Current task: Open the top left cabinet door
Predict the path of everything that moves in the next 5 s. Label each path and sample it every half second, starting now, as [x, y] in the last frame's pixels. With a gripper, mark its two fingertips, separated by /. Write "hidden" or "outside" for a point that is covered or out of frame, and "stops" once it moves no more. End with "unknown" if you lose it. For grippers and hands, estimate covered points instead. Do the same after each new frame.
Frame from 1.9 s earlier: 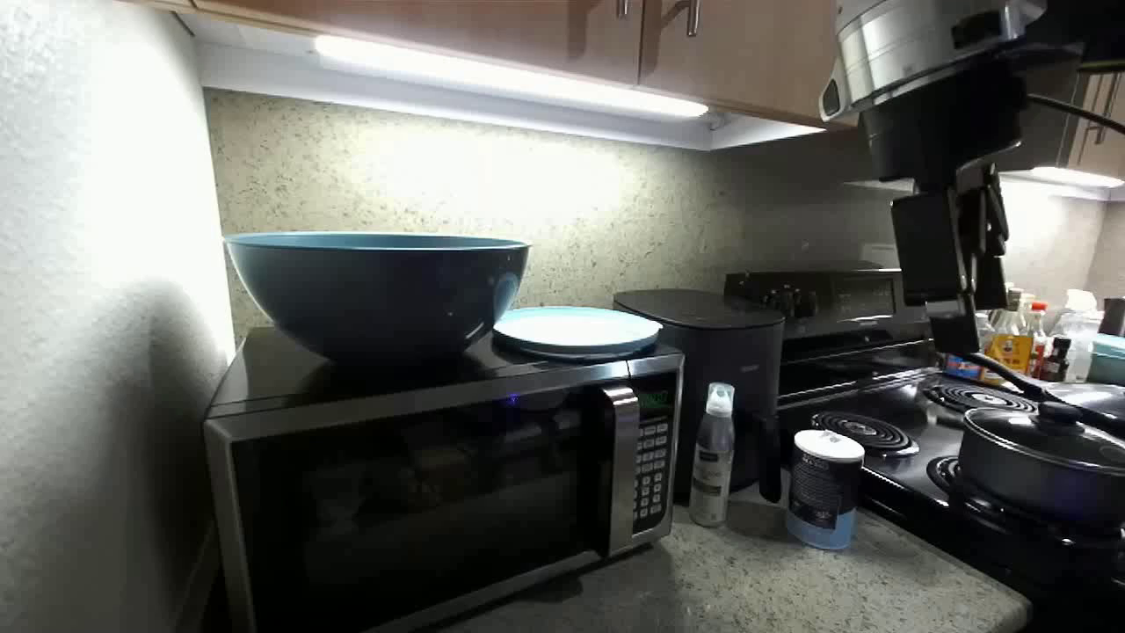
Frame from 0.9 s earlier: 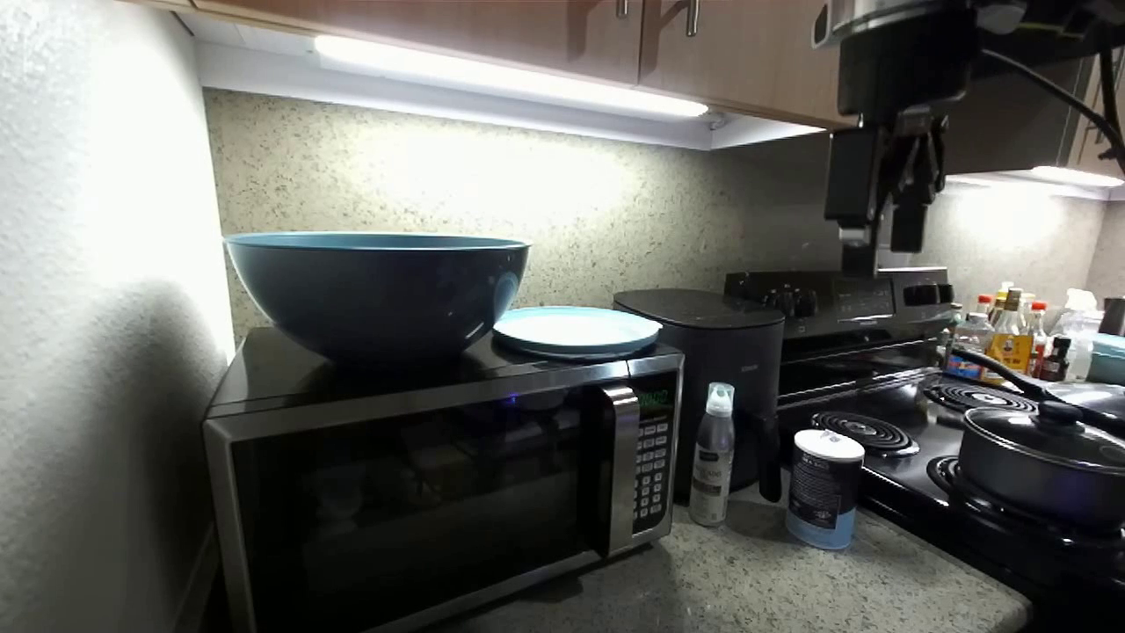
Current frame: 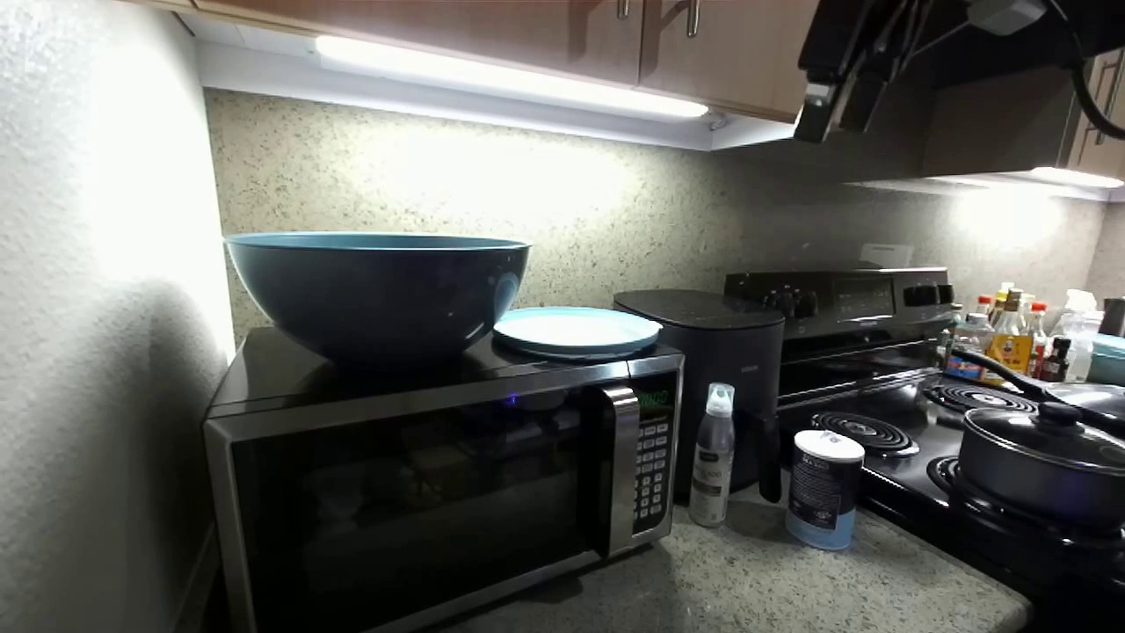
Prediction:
robot gripper: [807, 141]/[853, 130] [792, 16]/[813, 21] outside outside outside outside outside outside outside outside outside

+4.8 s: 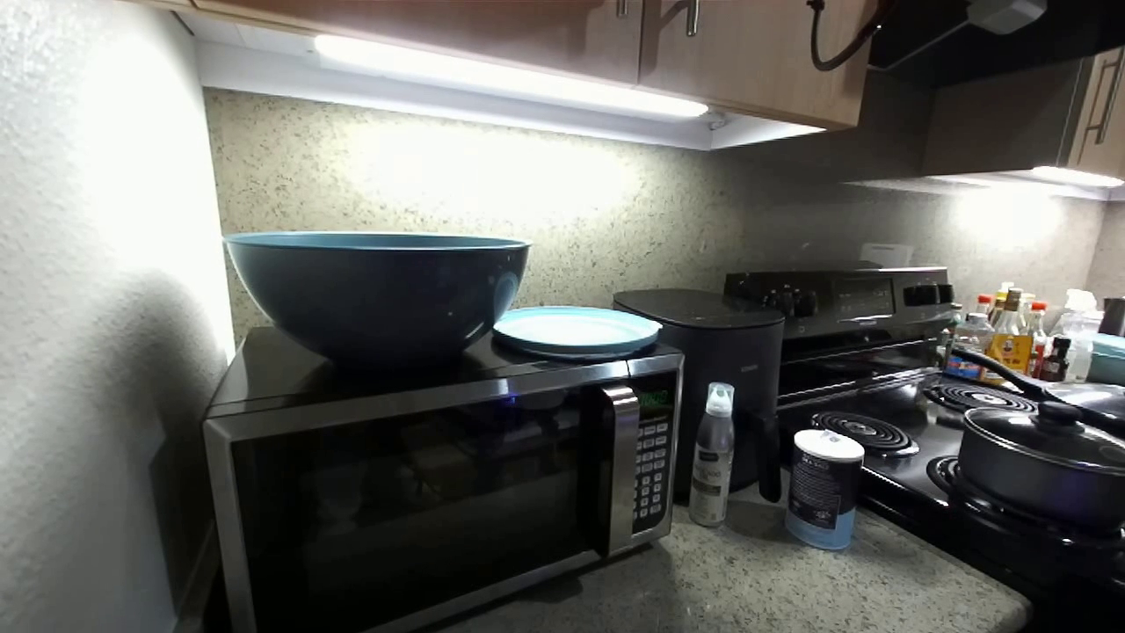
wooden cabinet door: [478, 28] [481, 27] [486, 26] [491, 24] [496, 22] [503, 18] [505, 17] [505, 13] [430, 7] [323, 4] [357, 4]

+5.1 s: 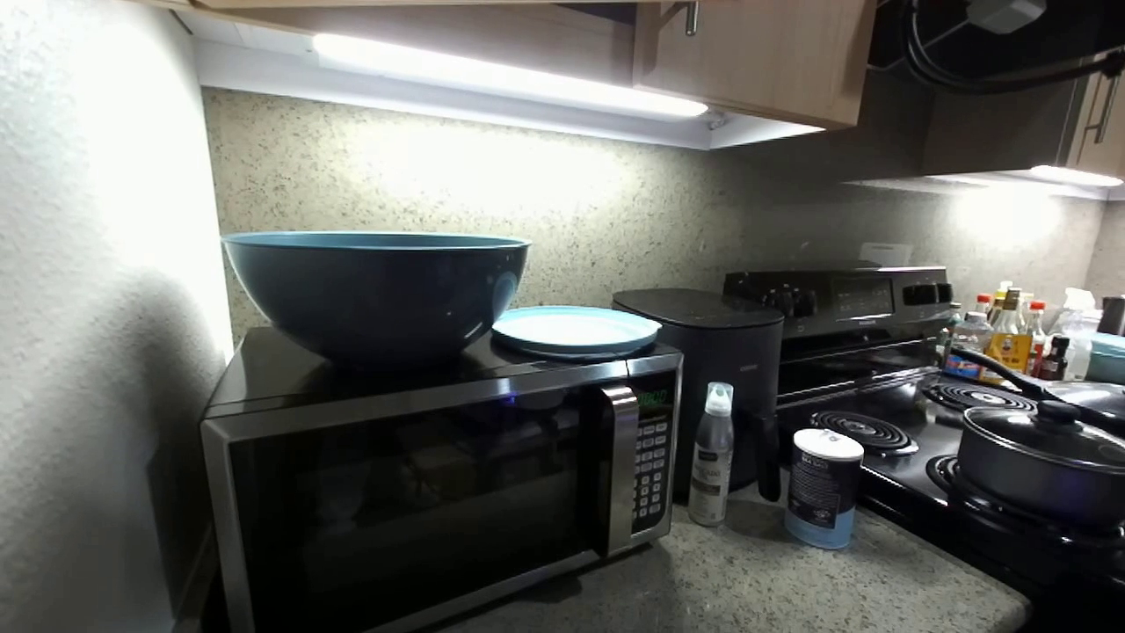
wooden cabinet door: [369, 4] [368, 4] [348, 4] [389, 4] [431, 5] [462, 5] [450, 4] [442, 4] [441, 4] [451, 7] [477, 16]

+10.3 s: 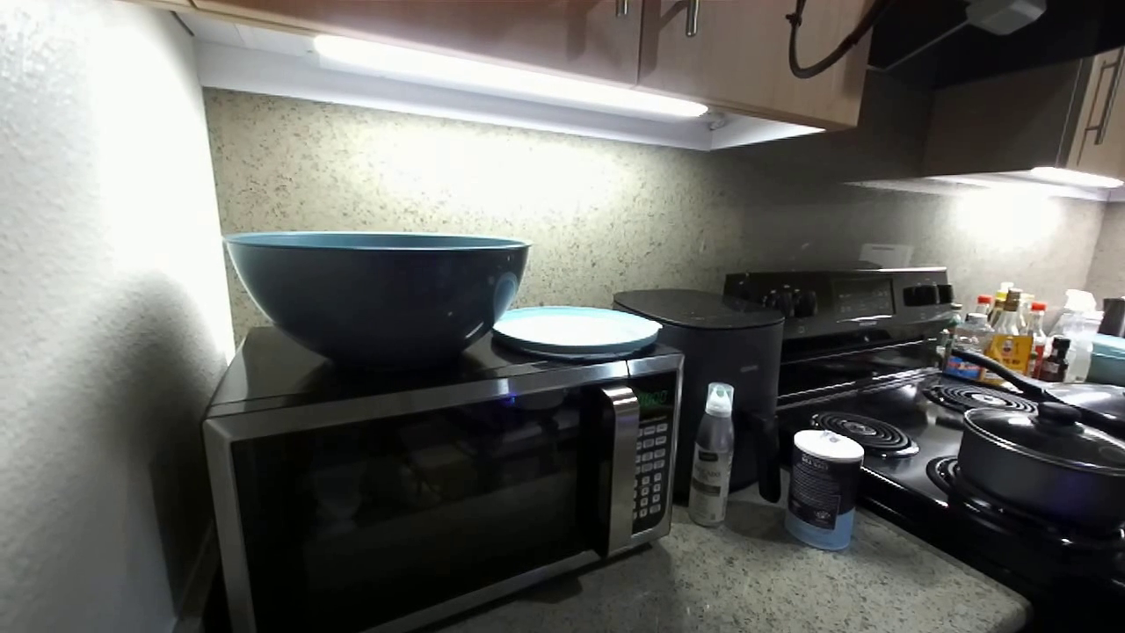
wooden cabinet door: [478, 28] [481, 28] [490, 25] [495, 24] [500, 21] [505, 17] [509, 13] [436, 4] [352, 4] [310, 4] [281, 4]

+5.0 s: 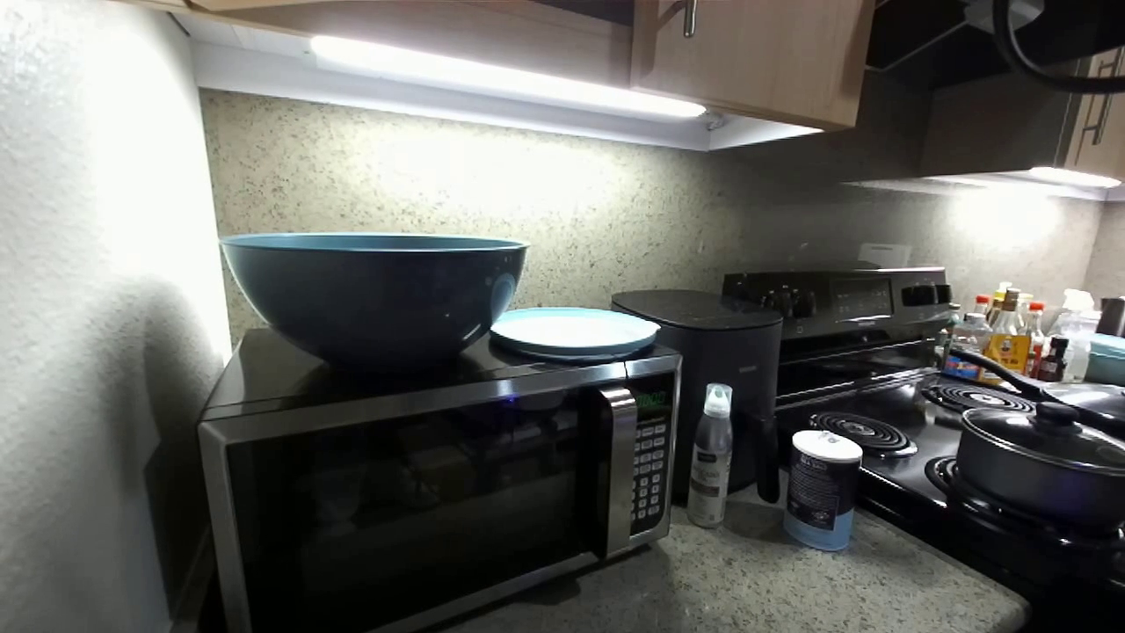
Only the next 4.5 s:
wooden cabinet door: [281, 4] [264, 5] [271, 4] [350, 5] [483, 9] [488, 15] [494, 22] [491, 25] [484, 27] [480, 28]

